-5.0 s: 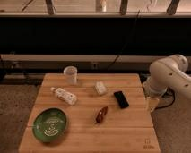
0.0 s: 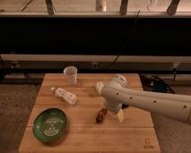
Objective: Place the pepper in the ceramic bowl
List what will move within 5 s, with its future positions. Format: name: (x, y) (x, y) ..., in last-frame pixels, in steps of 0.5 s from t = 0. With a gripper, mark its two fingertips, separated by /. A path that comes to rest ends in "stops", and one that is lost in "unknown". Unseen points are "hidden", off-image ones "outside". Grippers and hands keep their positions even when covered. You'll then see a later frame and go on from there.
dark red pepper: (101, 115) (101, 115) (101, 115) (101, 115) (101, 115) (99, 115) (98, 114) (96, 114) (94, 114) (93, 114) (91, 114)
robot's right gripper: (119, 122)/(101, 109) (118, 122)/(101, 110) (118, 122)/(100, 111) (116, 123)/(99, 112) (114, 124)/(96, 114) (112, 124)/(94, 116) (106, 123)/(94, 118) (100, 120)/(99, 120) (99, 120)/(98, 119) (97, 119)/(96, 119) (89, 120)/(88, 120)

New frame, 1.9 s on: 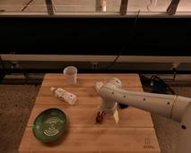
dark red pepper: (101, 115) (100, 115) (98, 115) (96, 114) (95, 114) (93, 114) (91, 114) (88, 114) (85, 114) (82, 114) (78, 114)
robot's right gripper: (114, 124)/(97, 114) (112, 124)/(94, 115) (107, 124)/(93, 118) (101, 121)/(98, 120) (100, 120)/(99, 120) (98, 119)/(97, 118) (91, 120)/(89, 119) (86, 121)/(84, 121) (81, 122)/(79, 122) (73, 122)/(72, 122) (68, 122)/(66, 122)

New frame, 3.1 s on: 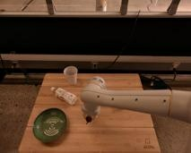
dark red pepper: (91, 114) (88, 114) (84, 114) (81, 114) (78, 114) (74, 114) (71, 114) (68, 115) (64, 115) (61, 115) (58, 115)
robot's right gripper: (89, 120)/(88, 120) (84, 122)/(82, 122) (79, 122)/(78, 122) (72, 122)/(70, 122) (67, 122)/(66, 122) (62, 123)/(61, 123) (61, 122)/(60, 123) (64, 122)/(56, 123) (64, 122)/(55, 123) (63, 122)/(55, 122) (66, 121)/(53, 122)

